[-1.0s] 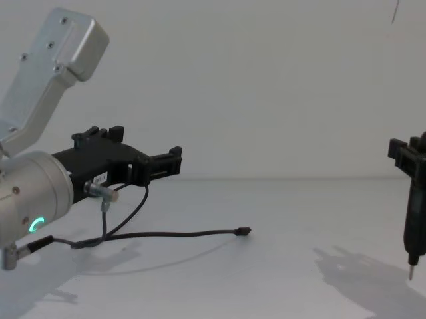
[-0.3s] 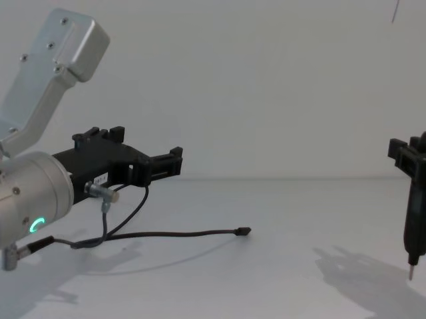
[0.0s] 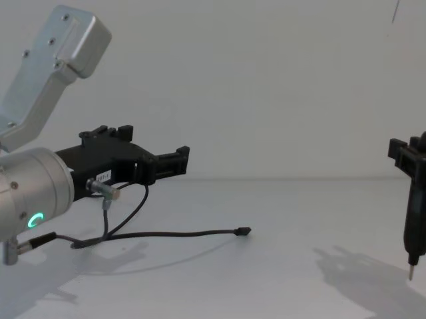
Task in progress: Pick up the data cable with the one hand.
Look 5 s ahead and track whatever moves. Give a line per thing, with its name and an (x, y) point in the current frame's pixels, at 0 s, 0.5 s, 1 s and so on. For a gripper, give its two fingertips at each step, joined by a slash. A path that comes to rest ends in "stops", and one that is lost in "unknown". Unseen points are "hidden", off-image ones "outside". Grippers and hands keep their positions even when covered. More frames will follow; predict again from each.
robot's left gripper: (132, 126)/(186, 148) (157, 136)/(205, 161) (178, 176)/(217, 207) (175, 202)/(212, 234) (180, 193)/(220, 224) (183, 195)/(223, 227) (184, 204)/(223, 236) (192, 214)/(227, 244) (202, 223)/(221, 239) (207, 230)/(210, 233) (208, 228)/(210, 230)

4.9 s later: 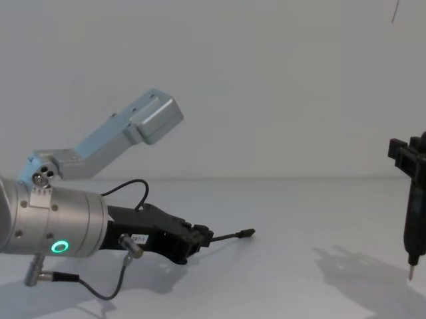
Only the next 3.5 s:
black data cable: (140, 225) (144, 217) (141, 217) (136, 216) (134, 216) stops
black voltage tester pen: (419, 203) (419, 203) (419, 203) (408, 182) (366, 140) (337, 112) (327, 107) (322, 104)
robot's left gripper: (208, 230)/(210, 232) (209, 207)/(212, 209) (193, 190)/(194, 192) (183, 187)/(185, 188) (181, 185)/(182, 187) stops
robot's right gripper: (388, 145)/(404, 143) (388, 145)/(404, 143) (388, 145)/(404, 143) (375, 124)/(390, 122) (334, 72)/(348, 75) (311, 47)/(324, 52) (304, 40)/(316, 47) (303, 38)/(315, 46)

